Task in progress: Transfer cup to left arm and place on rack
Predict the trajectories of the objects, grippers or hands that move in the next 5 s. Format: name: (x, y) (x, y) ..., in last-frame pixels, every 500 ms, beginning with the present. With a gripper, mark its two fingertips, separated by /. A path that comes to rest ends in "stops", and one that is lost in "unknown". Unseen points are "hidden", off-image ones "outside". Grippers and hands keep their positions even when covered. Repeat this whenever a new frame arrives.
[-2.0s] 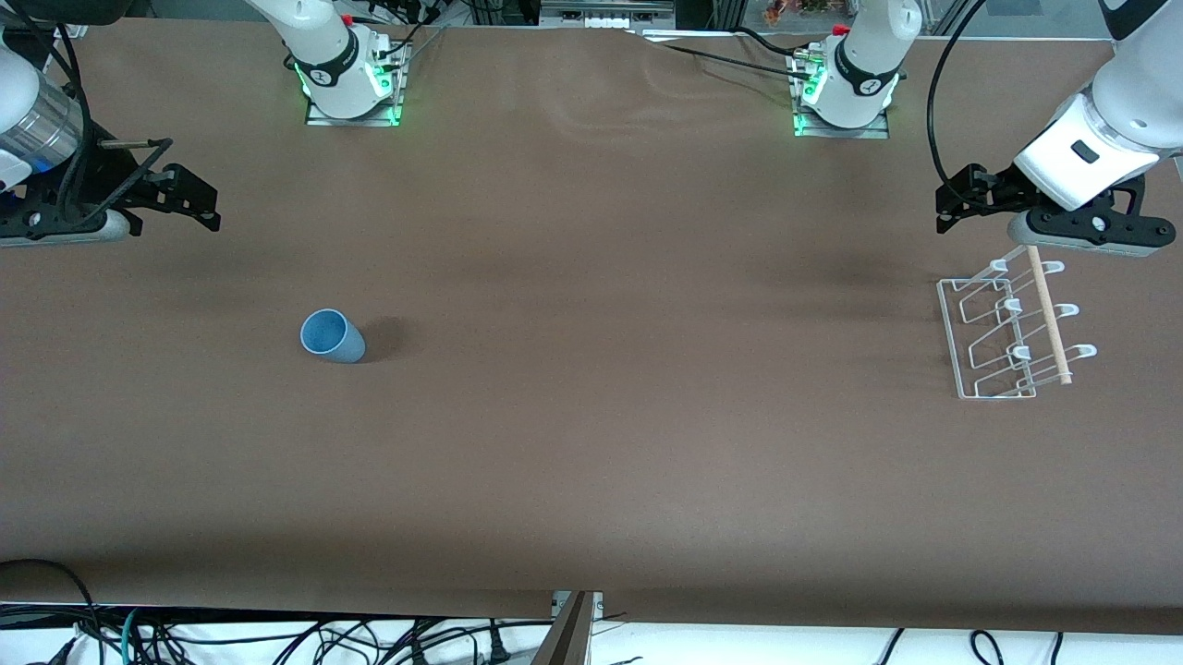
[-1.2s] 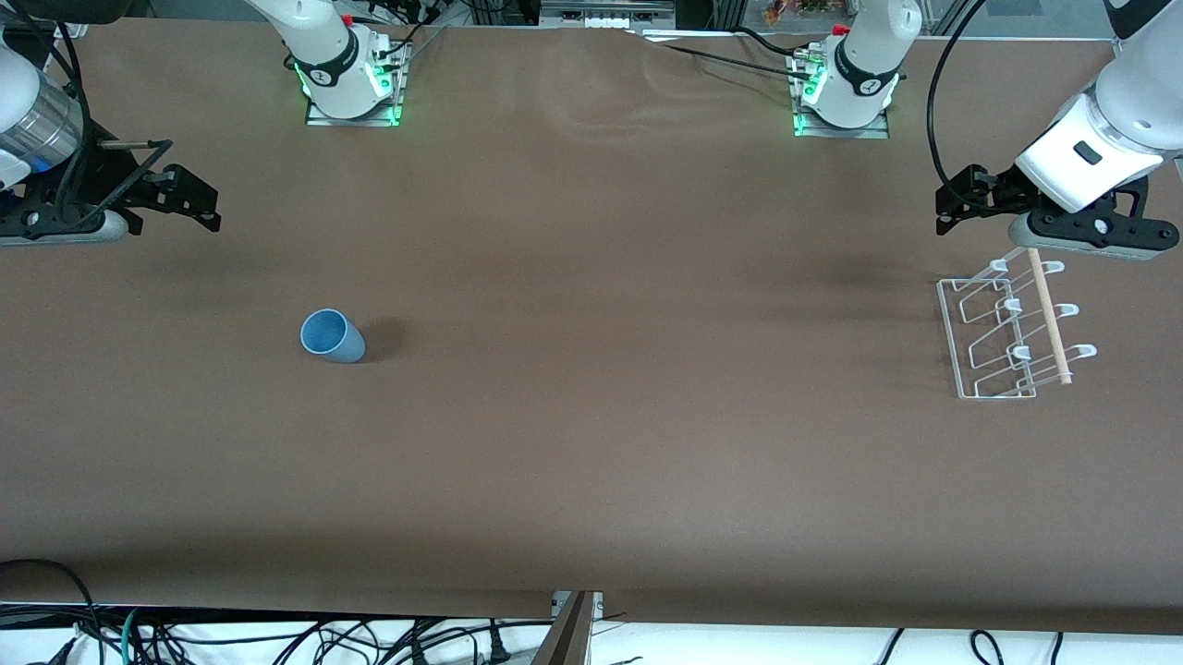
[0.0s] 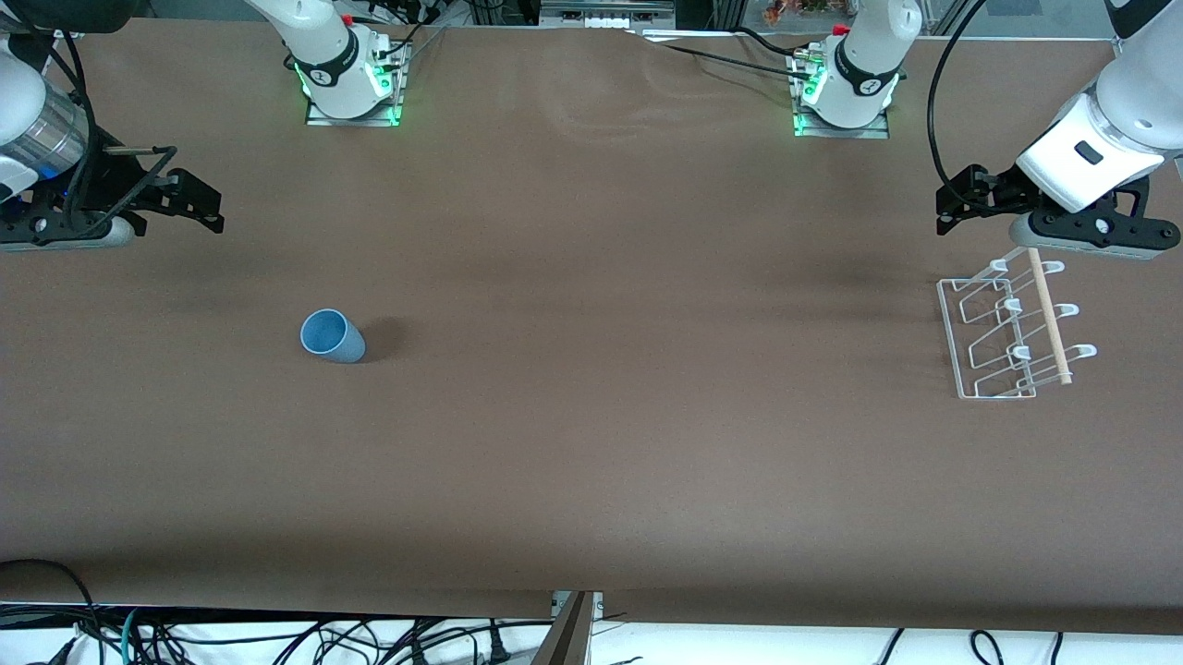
blue plastic cup: (333, 336) (333, 336) (333, 336) (333, 336) (333, 336) (333, 336) (334, 330) (374, 322) (435, 315) (497, 308) (584, 274)
robot's left gripper: (941, 228)/(1015, 237) (940, 227)/(1014, 237) (940, 227)/(1014, 236) (940, 226)/(1014, 236) (940, 226)/(1014, 236) (940, 226)/(1014, 236) (940, 226)/(1014, 236) (940, 226)/(1014, 236) (939, 226)/(1013, 236) (904, 224)/(971, 240) (849, 231)/(897, 274)
robot's right gripper: (148, 230)/(218, 228) (148, 229)/(218, 226) (159, 235)/(227, 232) (207, 291)/(267, 286) (248, 327)/(301, 319) (267, 333)/(318, 324) (291, 331)/(318, 326) (307, 329)/(310, 329) (335, 331)/(339, 331) (433, 314)/(437, 315) (579, 268)/(582, 269)

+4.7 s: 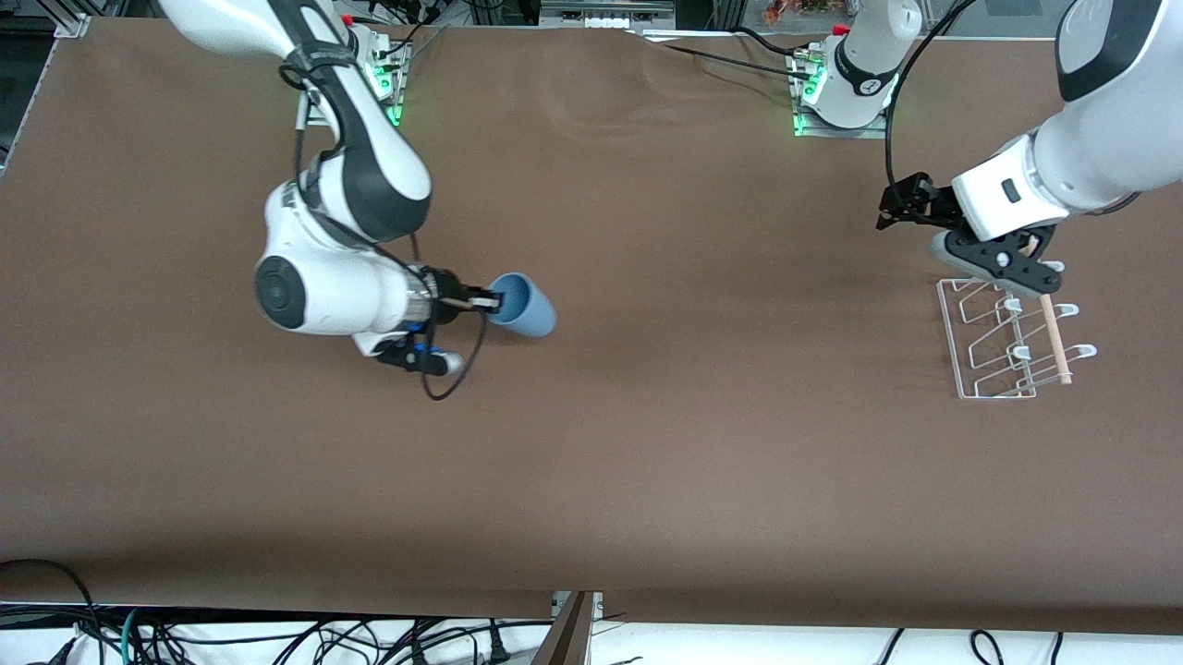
blue plastic cup: (521, 305) (626, 254) (691, 224) (697, 225) (697, 225) (697, 226) (697, 229) hidden hidden hidden hidden
robot's left gripper: (879, 222)/(938, 250) (831, 239)/(869, 292) (786, 236)/(800, 299) (742, 208)/(744, 273) (710, 201)/(707, 264) (696, 214)/(695, 261) (700, 217)/(699, 263) (725, 225)/(724, 272) (780, 232)/(786, 277) (858, 219)/(867, 262) (938, 210)/(951, 252)
robot's right gripper: (496, 298)/(499, 299) (619, 246)/(623, 247) (666, 212)/(670, 213) (668, 216)/(672, 217) (670, 216)/(673, 217) (670, 218)/(673, 219) (638, 235)/(662, 245) (478, 287)/(518, 308) (300, 306)/(347, 326) (217, 288)/(273, 304) (200, 253)/(264, 259)

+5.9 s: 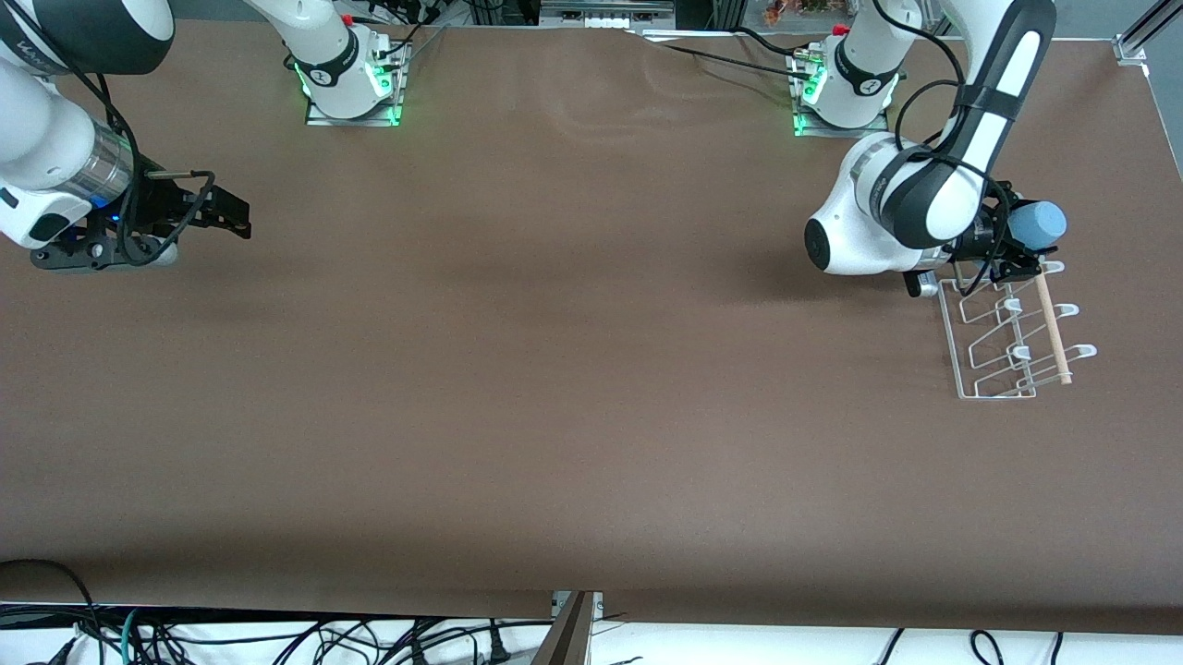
blue plastic cup: (1030, 225) (1030, 228) (1017, 231) (1017, 234) (1011, 240) (1005, 246) (995, 257) (972, 283) (972, 283) (972, 283) hidden
robot's left gripper: (1040, 207)/(1055, 249) (1036, 214)/(1051, 250) (1030, 220)/(1044, 254) (1033, 221)/(1046, 256) (1029, 226)/(1039, 260) (1025, 237)/(1031, 272) (1015, 235)/(1022, 276) (1019, 227)/(1033, 271) (981, 213)/(1025, 246) (928, 227)/(990, 248) (897, 245)/(961, 260)

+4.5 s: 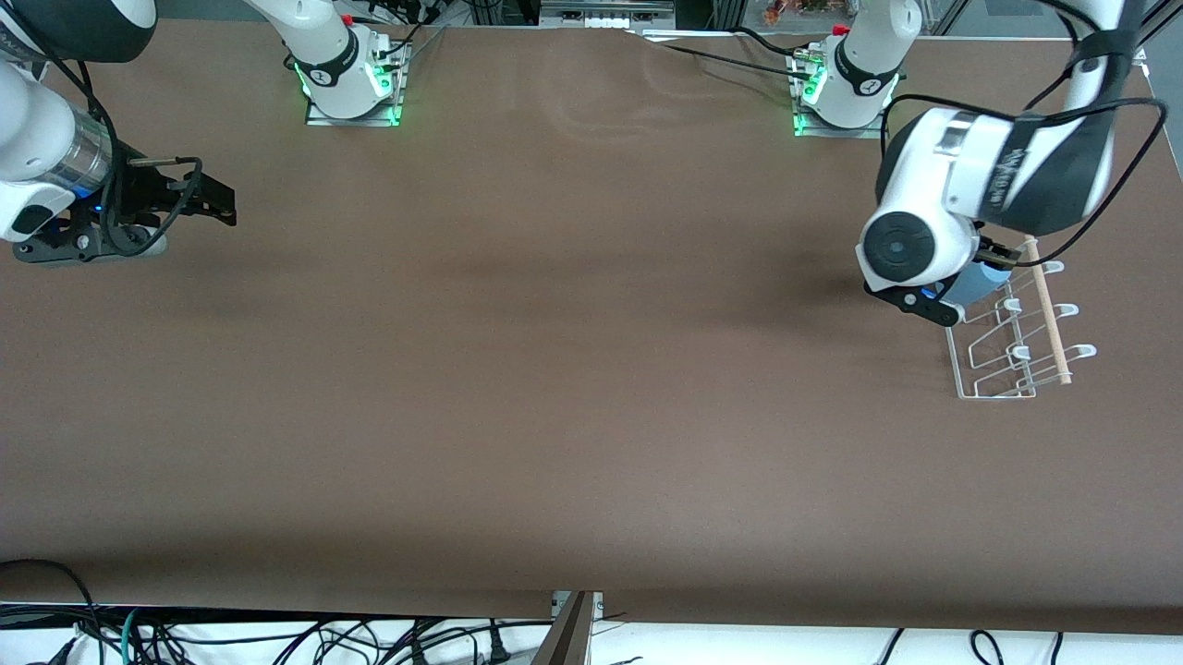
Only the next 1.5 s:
robot's left gripper: (931, 227)/(992, 249) (897, 244)/(961, 260) (939, 288)/(1011, 298) (930, 266)/(1000, 270)

